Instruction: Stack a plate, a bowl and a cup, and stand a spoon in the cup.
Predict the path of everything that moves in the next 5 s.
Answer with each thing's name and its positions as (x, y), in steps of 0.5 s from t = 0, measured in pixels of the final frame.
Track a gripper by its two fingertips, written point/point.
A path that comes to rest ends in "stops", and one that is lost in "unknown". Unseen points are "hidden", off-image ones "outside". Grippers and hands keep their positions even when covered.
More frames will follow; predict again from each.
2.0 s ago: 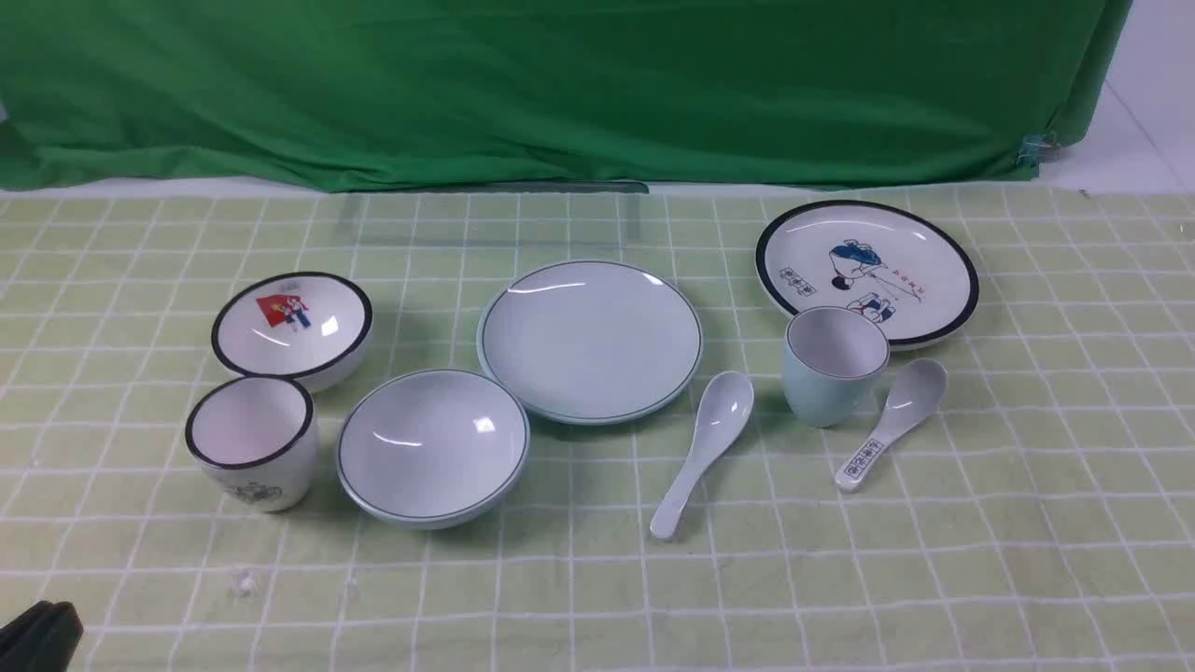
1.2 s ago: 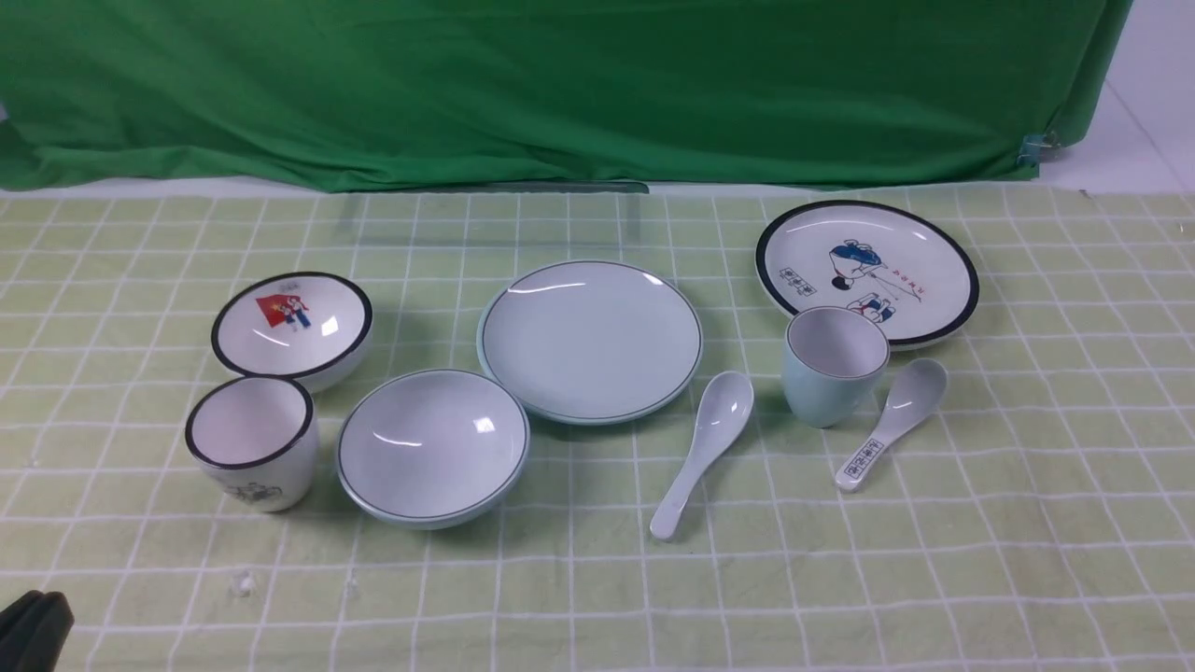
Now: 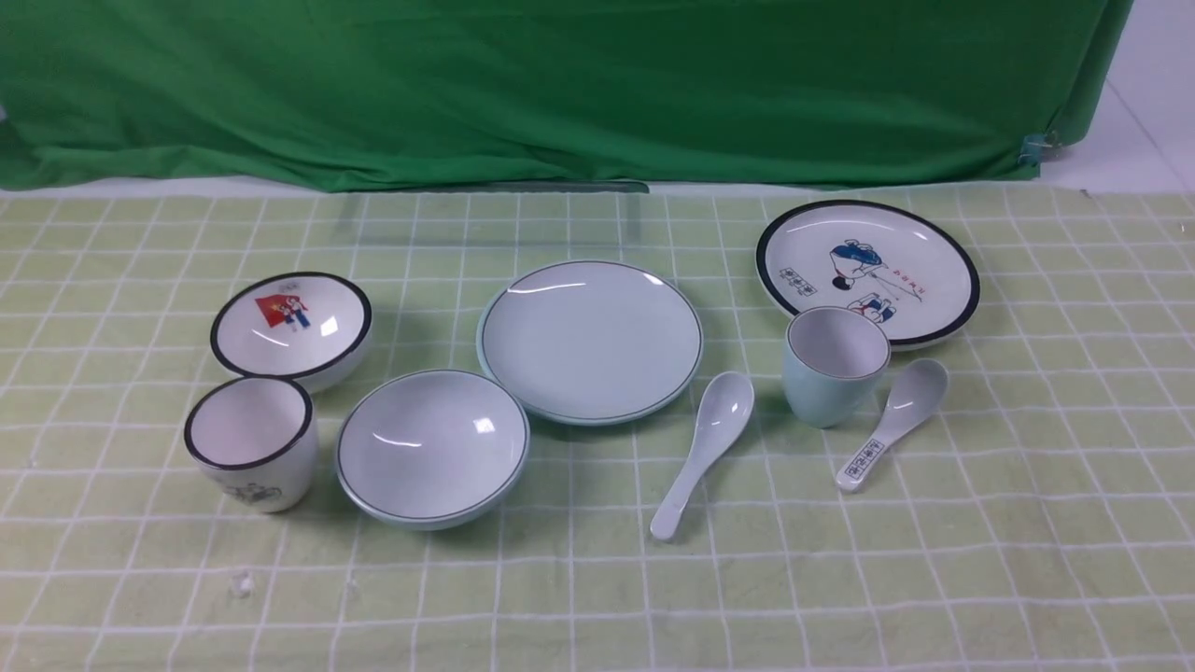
pale blue bowl: (433, 448) (433, 448) (433, 448) (433, 448) (483, 401) (533, 353) (583, 306) (582, 307) (581, 308) (585, 310) (595, 314)
pale blue cup: (835, 366) (835, 366) (835, 366) (835, 366) (835, 366) (835, 366) (835, 366) (824, 343) (813, 320) (778, 305) (705, 301)
robot's left gripper: outside outside (283, 288)/(294, 289) (377, 390)/(442, 415) (409, 385)/(428, 392) (482, 260)/(486, 261) (503, 276)/(517, 277) (451, 62)/(483, 68) (151, 206)/(151, 206) (176, 472)/(176, 472) (180, 456)/(181, 456)
robot's right gripper: outside outside (1012, 464)/(1015, 463) (974, 540)/(979, 538) (964, 543)/(972, 539) (961, 543)/(970, 538) (927, 522)/(940, 516) (828, 357)/(887, 338) (842, 357)/(864, 349) (714, 197)/(724, 192) (615, 267)/(623, 263)

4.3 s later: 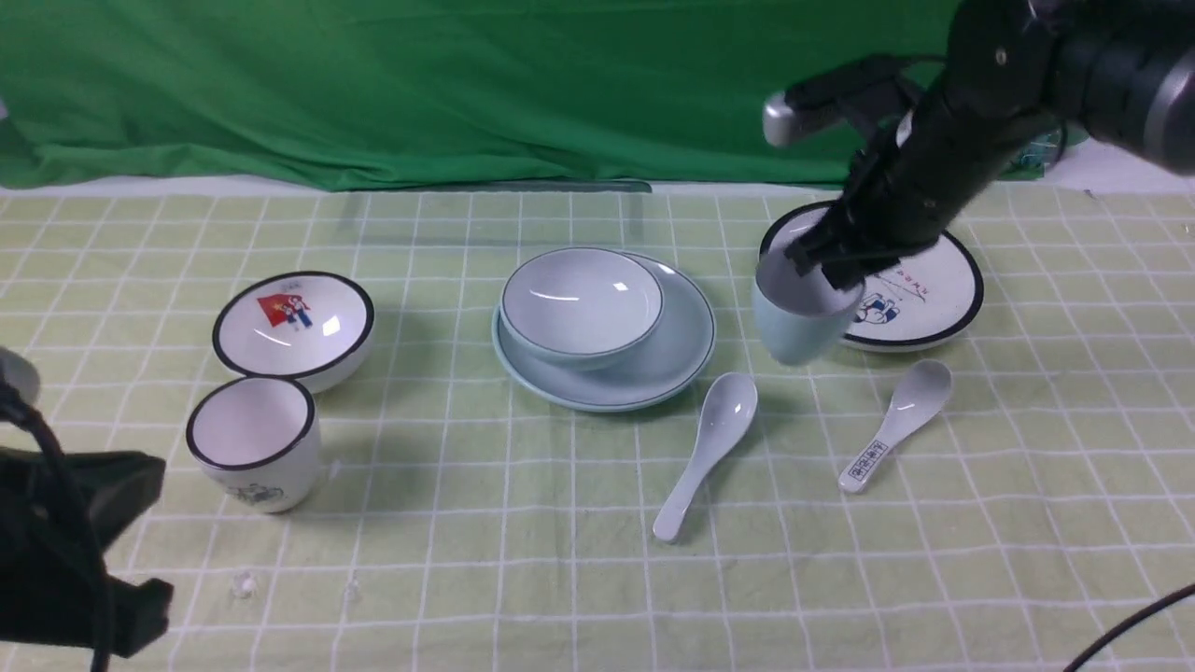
pale blue bowl: (581, 308) (591, 312) (601, 316) stops
pale blue cup: (807, 306) (734, 303) (661, 299) (605, 296) stops
plain pale blue spoon: (708, 452) (708, 452) (708, 452) (708, 452) (708, 452) (708, 452) (684, 458) (598, 294) (570, 208) (583, 237) (583, 246)
robot's left gripper: (152, 479)/(152, 479) (180, 456)/(181, 456) (181, 458)/(181, 458) (181, 459)/(182, 460) (182, 467)/(183, 467) (186, 468)/(187, 468) (186, 468)/(187, 468) (186, 465)/(187, 465) (188, 455)/(189, 455) stops
robot's right gripper: (823, 285)/(833, 281) (611, 234)/(619, 229) (652, 269)/(660, 264) (610, 277)/(638, 262) (661, 240)/(686, 200) (719, 520)/(706, 478) (679, 486)/(676, 477) (552, 229)/(557, 222) (570, 215)/(577, 211) (621, 47)/(635, 38) outside

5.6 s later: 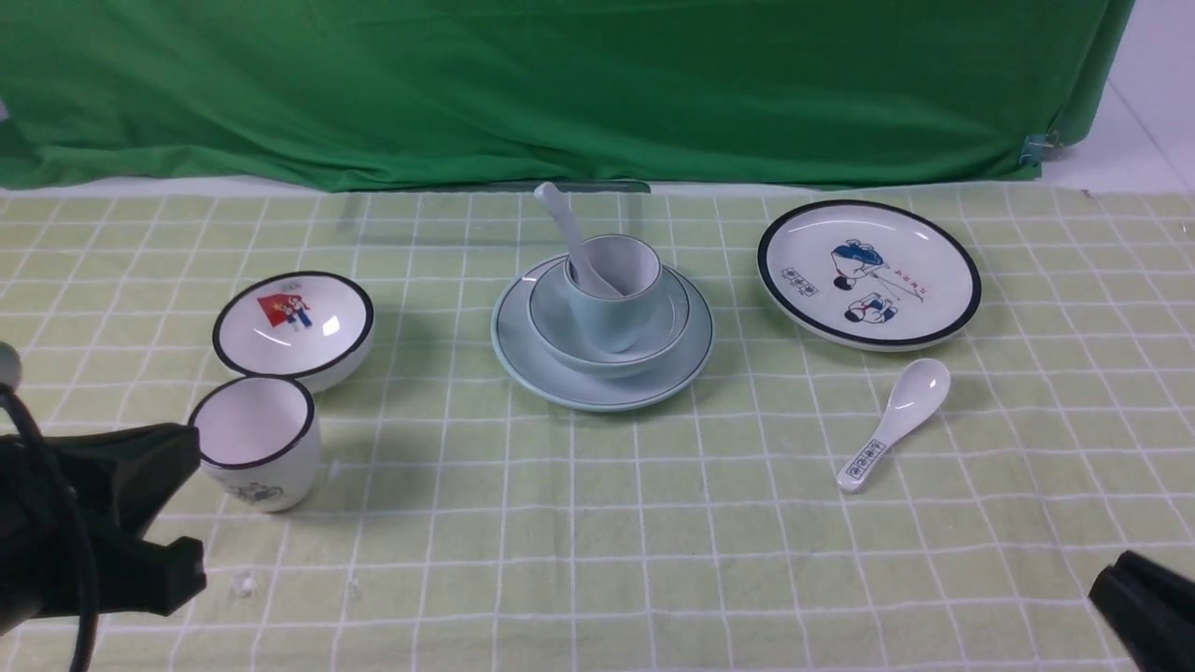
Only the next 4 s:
robot's left gripper: (186, 446)/(188, 446) (186, 445)/(188, 445) (189, 446)/(190, 446) (192, 448)/(193, 448) (115, 460)/(117, 461) (87, 624)/(89, 624) stops
robot's right gripper: (1122, 575)/(1137, 566) outside outside outside outside outside outside stops

